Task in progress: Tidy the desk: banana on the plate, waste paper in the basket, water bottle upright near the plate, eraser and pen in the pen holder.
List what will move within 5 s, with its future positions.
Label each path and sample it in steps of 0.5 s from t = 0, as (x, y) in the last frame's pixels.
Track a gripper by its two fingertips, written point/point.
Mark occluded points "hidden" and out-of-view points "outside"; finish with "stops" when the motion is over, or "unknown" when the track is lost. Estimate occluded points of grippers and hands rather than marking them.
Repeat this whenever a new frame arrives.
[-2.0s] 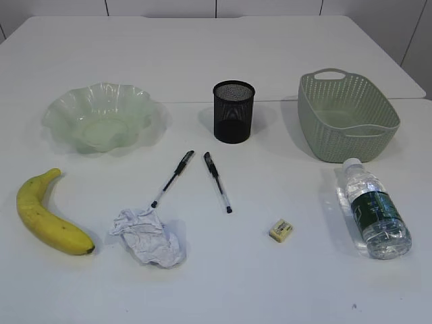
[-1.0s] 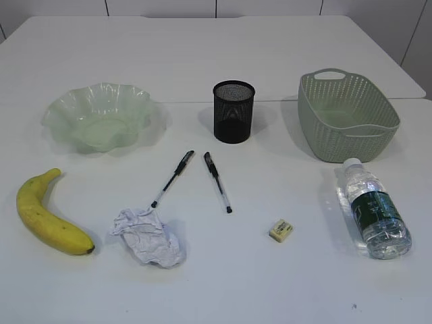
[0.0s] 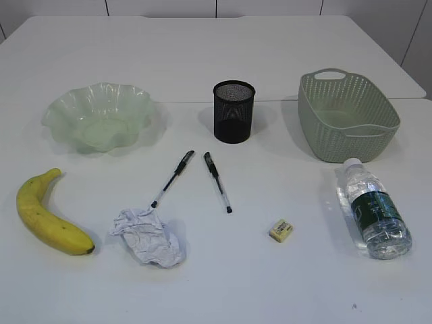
robot's left gripper: outside outside outside outside outside outside outside outside/(4, 147) (6, 198)/(41, 179) (19, 216)/(50, 196) (26, 223)/(56, 204)
robot's right gripper: outside outside outside outside outside outside (408, 102)/outside (399, 117)/outside (398, 131)/outside stops

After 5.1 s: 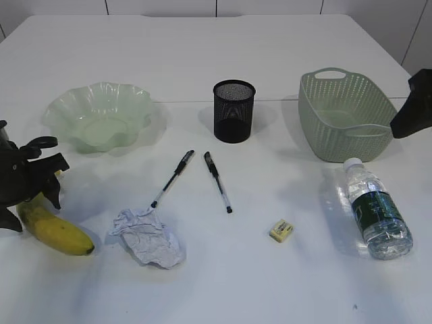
yellow banana: (47, 219) (47, 219) (42, 224) (22, 185) (32, 74) (71, 62) (91, 87) (95, 105) (98, 115) stops
pale green wavy plate: (99, 117) (99, 117) (99, 117) (99, 117) (99, 117) (99, 117) (99, 117) (99, 117) (99, 116) (106, 114) (107, 113)
robot's left gripper: (27, 226)/(57, 207) (30, 231)/(57, 214) (29, 233)/(46, 223) (9, 197)/(28, 186) (14, 75)/(31, 63) (57, 55)/(70, 45) (79, 89)/(89, 80) (83, 107)/(93, 98) (81, 108)/(95, 96) (76, 108)/(94, 94) (44, 75)/(68, 68)

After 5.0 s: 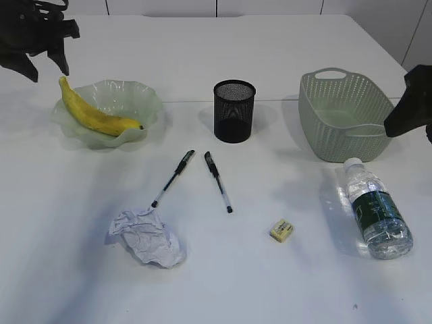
crumpled white paper: (148, 238) (148, 238) (148, 238) (148, 238) (148, 238) (148, 238) (148, 238) (148, 238) (153, 234) (160, 230) (182, 214)
robot's left gripper: (41, 75)/(66, 69) (32, 88)/(55, 87) outside/(2, 142) outside outside outside outside stops
robot's right gripper: (392, 129)/(426, 133) (395, 144)/(430, 147) (390, 150)/(426, 152) (309, 154)/(343, 150) (222, 156)/(251, 142) (167, 217)/(193, 195) (150, 237)/(176, 214) (137, 242)/(167, 218) (145, 242)/(161, 229) (152, 247)/(164, 237) (169, 212)/(180, 201)

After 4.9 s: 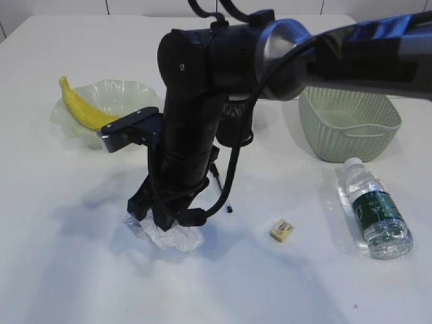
crumpled white paper: (165, 227) (237, 172) (308, 116) (344, 80) (346, 81) (341, 99) (334, 120) stops
robot's right gripper: (162, 226)/(174, 215) (225, 153)/(237, 146) (310, 108)/(322, 105) (356, 70)/(369, 70) (347, 81)/(360, 82) (340, 84)/(361, 85) (339, 85)/(363, 87) (372, 78)/(400, 78) (378, 132)/(407, 131) (361, 154)/(397, 152) (353, 171)/(389, 169)

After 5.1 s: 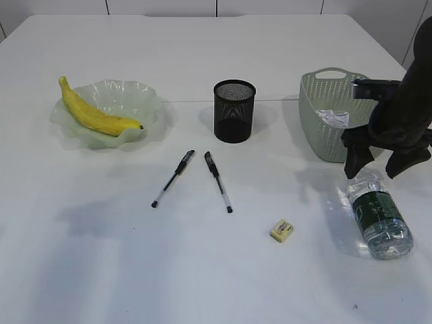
water bottle with green label: (376, 211) (376, 211) (376, 211) (377, 213) (379, 213) (389, 203) (402, 193) (393, 185) (383, 177) (345, 136) (280, 101)
robot's right gripper: (351, 174)/(387, 173) (343, 177)/(377, 176) (342, 183)/(375, 182) (346, 186)/(371, 185) (350, 192)/(371, 191) (358, 174)/(380, 173) (378, 167)/(403, 167) (407, 181)/outside (379, 157)/(401, 152) (317, 93)/(333, 89) (265, 70)/(278, 60)

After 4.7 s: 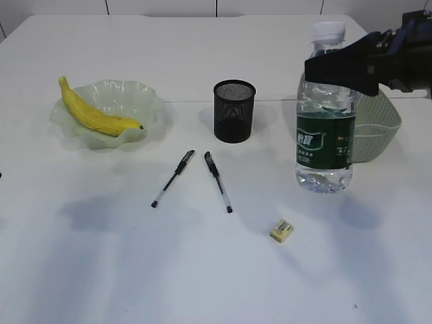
water bottle with green label: (326, 110) (246, 95) (213, 108) (217, 110) (220, 112) (219, 107) (213, 94) (204, 95) (199, 97) (194, 98) (192, 100)
robot's left gripper: outside outside outside/(5, 165) (4, 125)/(28, 123) (43, 75)/(66, 76) (137, 95)/(150, 106) (148, 113)/(166, 140) (160, 113)/(177, 133) (167, 120)/(185, 134) (196, 101)/(213, 119) (202, 112)/(219, 126)
robot's right gripper: (307, 72)/(321, 67) (224, 53)/(240, 42) (189, 71)/(206, 59) (195, 72)/(212, 60) (196, 78)/(214, 66) (197, 78)/(214, 66) (190, 56)/(207, 45) (179, 56)/(196, 45) (174, 56)/(190, 45) (167, 59)/(183, 47) (166, 60)/(183, 48)

